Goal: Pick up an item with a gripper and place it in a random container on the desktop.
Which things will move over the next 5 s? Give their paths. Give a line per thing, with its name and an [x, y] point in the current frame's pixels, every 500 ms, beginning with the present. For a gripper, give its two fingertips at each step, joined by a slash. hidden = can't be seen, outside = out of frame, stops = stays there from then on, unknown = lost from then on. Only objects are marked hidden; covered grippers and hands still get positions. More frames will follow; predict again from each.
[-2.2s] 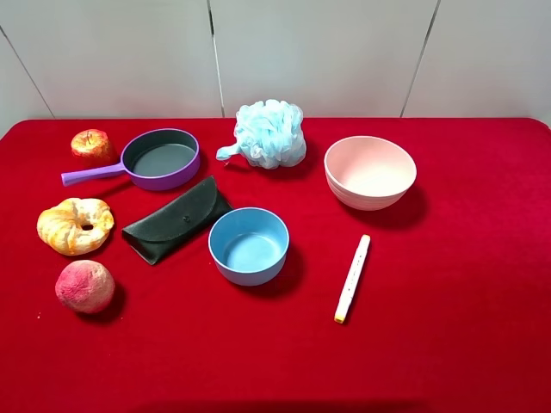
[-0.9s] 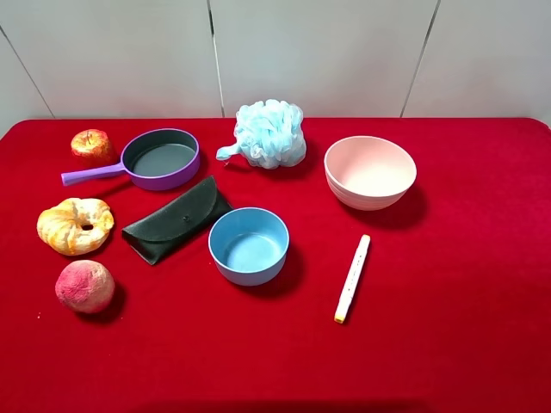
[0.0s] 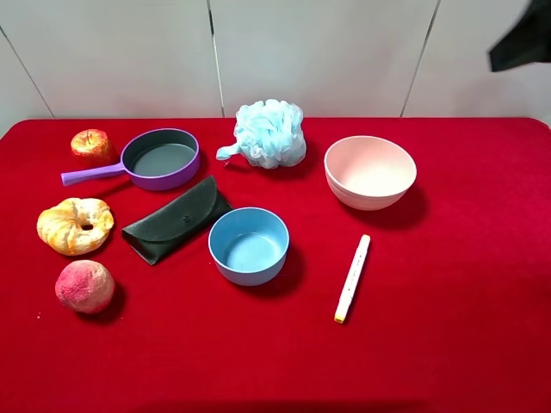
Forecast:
light blue bath pouf: [269, 134] [269, 134] [269, 134] [269, 134] [269, 134] [269, 135] [271, 137] [272, 138] [273, 139] [275, 137] [284, 132]
black robot gripper: [492, 65]/[549, 39] [372, 54]/[438, 30] [295, 46]/[353, 23] [261, 74]/[314, 57] [248, 106]/[296, 91] [247, 128]/[293, 113] [251, 143]/[294, 127] [258, 147]/[288, 135] [264, 148]/[282, 140] [266, 144]/[282, 137] [272, 132]/[286, 126]

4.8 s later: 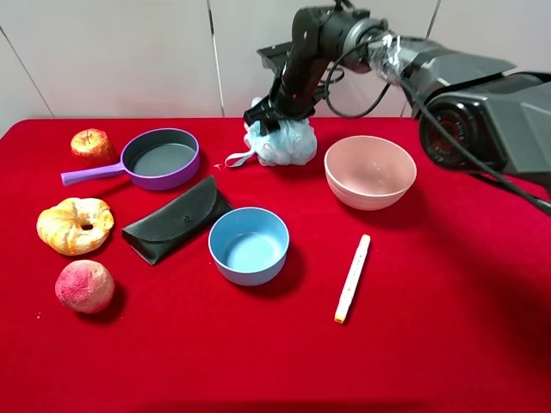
light blue bath pouf: [279, 134] [290, 128] [298, 117] [301, 100] [313, 71] [325, 64] [337, 58] [346, 50] [373, 82] [404, 130] [384, 142]
black robot gripper: [269, 139]/[282, 132] [278, 123]/[292, 117] [285, 107]/[300, 101] [288, 88]/[304, 82] [298, 58]/[314, 52] [309, 51]/[326, 45] [320, 45]/[337, 39] [328, 37]/[345, 31] [354, 66]/[371, 60] [385, 115]/[399, 108] [370, 125]/[384, 120]

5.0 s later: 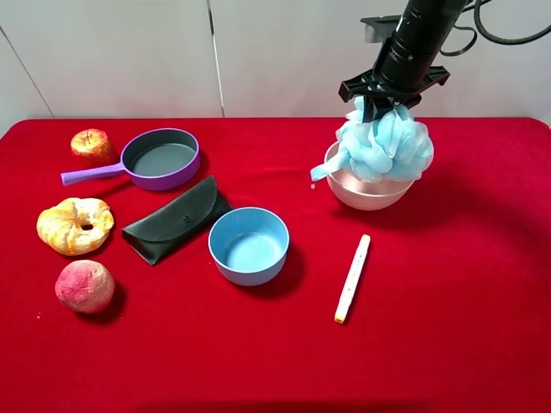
light blue bath pouf: [382, 143] [379, 145] [368, 163] stops
black robot gripper: [368, 126]/[382, 120] [365, 127]/[380, 122] [346, 136]/[399, 127] [351, 129]/[404, 120] [367, 78]/[432, 72] [418, 113]/[493, 103] [480, 165]/[538, 157] outside outside outside outside

